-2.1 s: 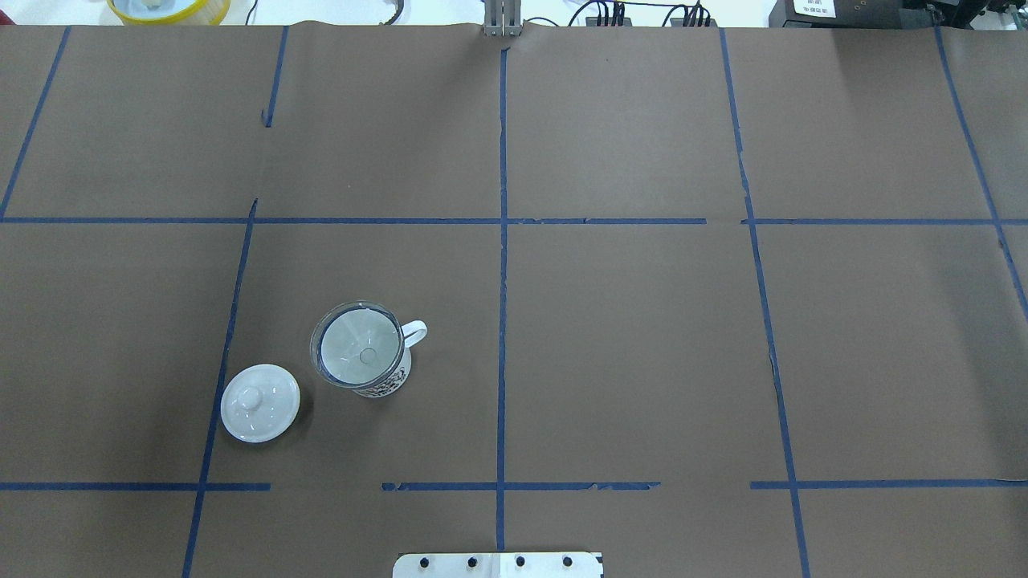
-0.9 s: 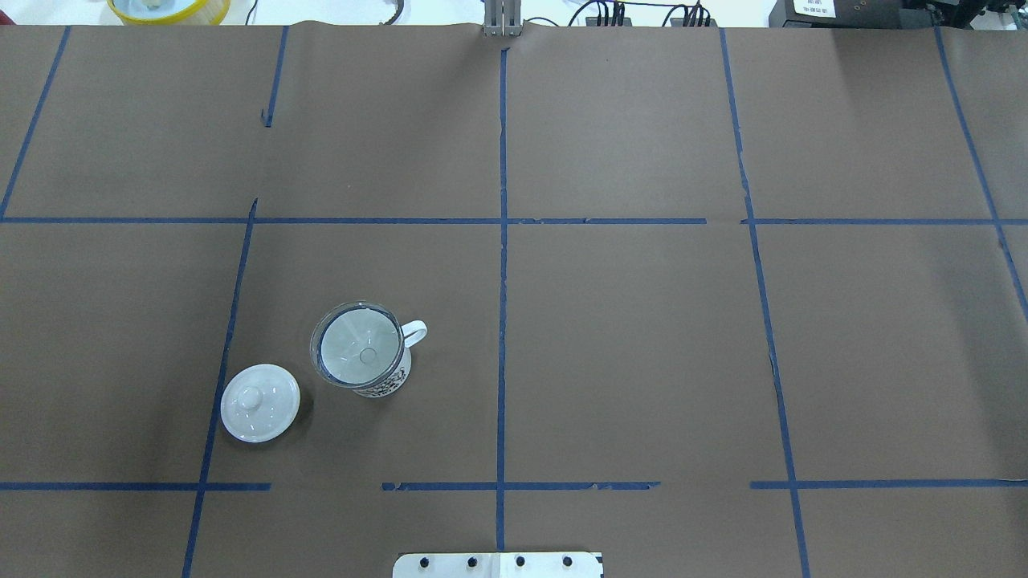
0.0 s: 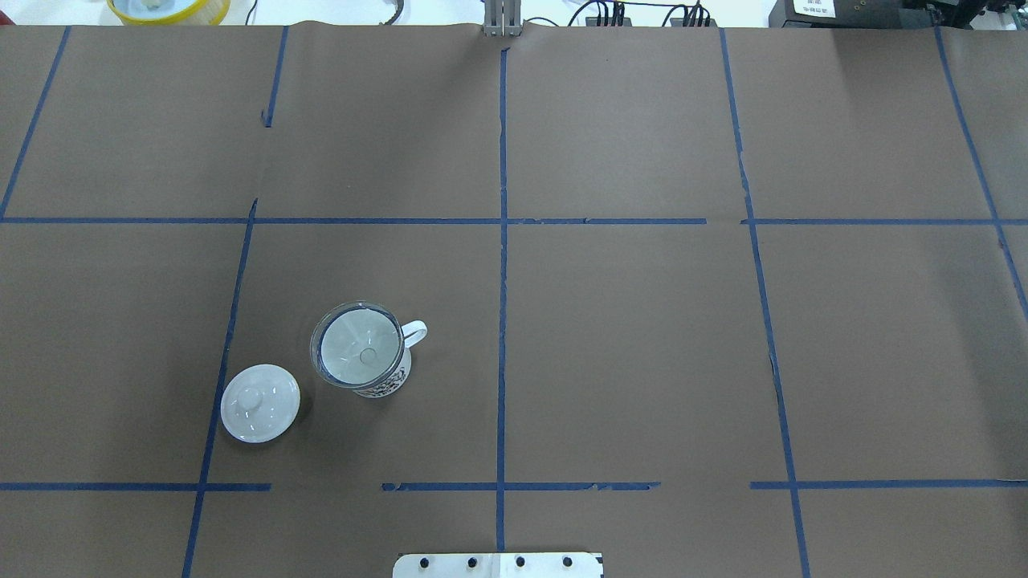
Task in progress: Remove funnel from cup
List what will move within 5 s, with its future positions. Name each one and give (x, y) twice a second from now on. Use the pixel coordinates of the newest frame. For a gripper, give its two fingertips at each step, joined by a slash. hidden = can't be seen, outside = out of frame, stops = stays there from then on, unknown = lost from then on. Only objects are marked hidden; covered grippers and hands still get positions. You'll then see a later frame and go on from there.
clear glass funnel: (358, 345) (358, 345) (358, 345) (358, 345) (358, 345) (358, 345) (358, 345) (358, 347) (356, 337) (354, 290) (362, 179)
robot's left gripper: outside (123, 217)/(188, 183) (257, 276)/(321, 234) (327, 330)/(387, 287) (357, 348)/(414, 307) (365, 347)/(415, 311) (376, 338)/(406, 317) (383, 332)/(403, 318) (399, 319)/(401, 318) (389, 264)/(391, 262) (389, 132)/(390, 130)

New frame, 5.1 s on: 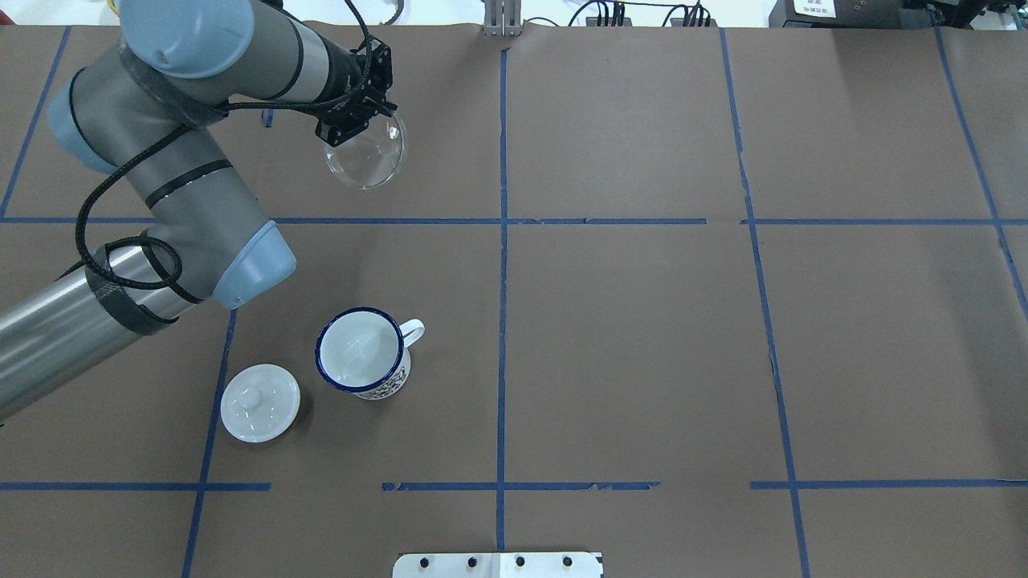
clear glass funnel: (365, 151) (350, 121) (321, 140) (332, 162) (341, 175) stops
robot's left gripper: (389, 109)/(390, 107) (352, 74)/(352, 72) (324, 104)/(325, 102) (338, 129)/(339, 127) (348, 143)/(348, 141) (344, 145)/(345, 143) (336, 150)/(342, 126) (332, 173)/(352, 122) (280, 232)/(318, 182) (223, 343)/(271, 293) (218, 440)/(265, 388)

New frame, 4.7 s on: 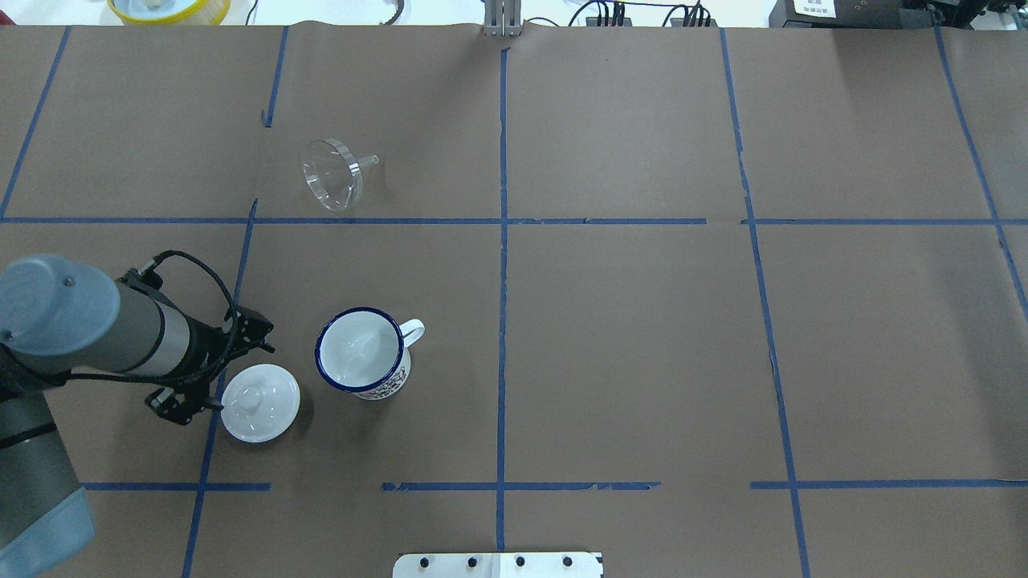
white round lid: (260, 403) (260, 403) (260, 403) (260, 402) (258, 392) (249, 382) (277, 363) (316, 354) (345, 350) (356, 348) (358, 348)
robot's left gripper: (221, 395)/(268, 344) (217, 444)/(263, 392) (222, 425)/(264, 375) (234, 418)/(271, 374) (248, 406)/(269, 380) (231, 390)/(249, 369) (233, 376)/(251, 352) (302, 360)/(320, 337) (332, 355)/(350, 334) (342, 352)/(360, 331) (343, 351)/(361, 331)

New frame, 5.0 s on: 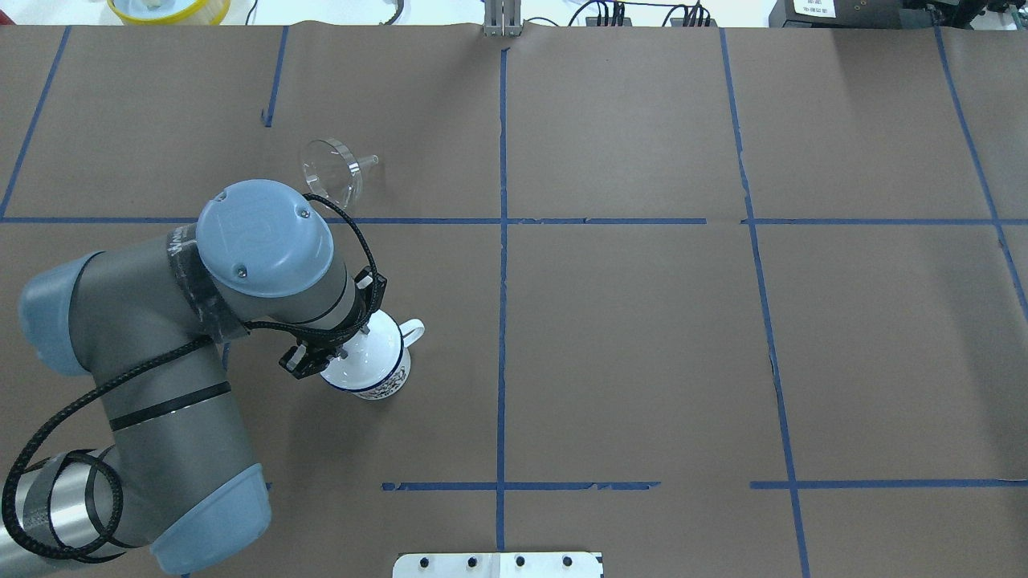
robot's left gripper: (343, 351)/(361, 331) (344, 350)/(362, 330) (347, 350)/(365, 330) (339, 356)/(370, 322) (311, 339)/(367, 290) (173, 227)/(247, 195) outside outside outside outside outside

